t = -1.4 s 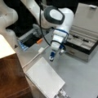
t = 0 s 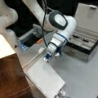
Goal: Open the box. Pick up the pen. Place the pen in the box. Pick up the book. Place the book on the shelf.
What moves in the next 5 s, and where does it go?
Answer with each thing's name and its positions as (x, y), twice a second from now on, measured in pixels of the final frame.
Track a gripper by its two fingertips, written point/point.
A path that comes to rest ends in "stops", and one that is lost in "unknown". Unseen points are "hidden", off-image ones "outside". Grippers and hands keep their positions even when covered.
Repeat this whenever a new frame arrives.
white spiral notebook: (46, 78) (46, 78) (46, 78) (46, 79) (46, 79) (47, 76) (49, 74) (50, 72) (50, 69) (49, 63) (48, 58)
gripper: (45, 61)/(46, 63) (45, 61)/(46, 63) (46, 62)/(46, 64) (47, 63)/(47, 64) (47, 63)/(47, 64) (47, 60)/(47, 61) (49, 58)/(49, 59) (51, 56)/(51, 57) (51, 53)/(51, 53) (52, 48)/(52, 48) (52, 42)/(51, 42)

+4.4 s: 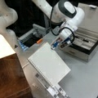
white spiral notebook: (49, 65) (48, 59) (46, 54) (43, 50) (40, 43) (37, 39) (32, 40) (26, 43) (19, 46) (15, 50) (11, 55)
gripper: (52, 49)/(52, 49) (52, 43)/(52, 43) (51, 38)/(51, 38) (49, 34)/(49, 34) (47, 26)/(46, 27) (45, 22)/(44, 23) (40, 23)/(40, 24) (35, 26)/(35, 26) (29, 30)/(29, 30) (25, 33)/(25, 33) (19, 37)/(19, 38)

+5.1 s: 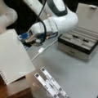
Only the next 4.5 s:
white spiral notebook: (10, 56) (5, 59) (1, 62) (1, 62) stops
gripper: (18, 38)/(18, 39) (14, 41)/(14, 42) (11, 45)/(11, 45) (11, 46)/(11, 46) (14, 46)/(13, 48) (21, 41)/(18, 44) (31, 31)/(29, 35) (39, 29)/(40, 31) (51, 35)/(55, 33) (55, 43)/(61, 37)

